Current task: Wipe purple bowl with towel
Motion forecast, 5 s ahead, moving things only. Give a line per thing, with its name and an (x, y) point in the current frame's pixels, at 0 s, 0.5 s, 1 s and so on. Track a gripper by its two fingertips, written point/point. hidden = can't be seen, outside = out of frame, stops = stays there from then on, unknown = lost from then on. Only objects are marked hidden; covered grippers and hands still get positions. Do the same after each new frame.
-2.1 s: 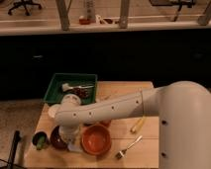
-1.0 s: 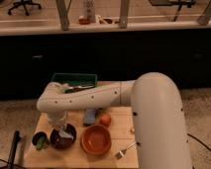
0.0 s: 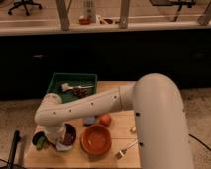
small blue-gray towel: (63, 146) (67, 143) (66, 136) (68, 138) (70, 141) (72, 145) (69, 136) (60, 136) (62, 143) (68, 142) (71, 137)
robot's right gripper: (58, 145)/(56, 145) (64, 141)/(62, 141) (63, 133)/(62, 133) (56, 134)/(54, 134) (55, 144)/(53, 144) (68, 142)/(66, 142) (66, 133)/(64, 133) (56, 135)/(54, 135) (57, 142)/(55, 143) (67, 143)/(65, 143) (69, 134)/(67, 135)

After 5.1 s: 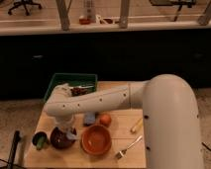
small blue-gray towel: (72, 136) (65, 136) (61, 138) (63, 143) (66, 139) (68, 136) stops
robot's right gripper: (68, 133)/(67, 134) (59, 130)/(57, 131) (54, 138)/(53, 139) (59, 143)/(57, 143) (65, 138)/(64, 139) (64, 135)/(62, 135) stops

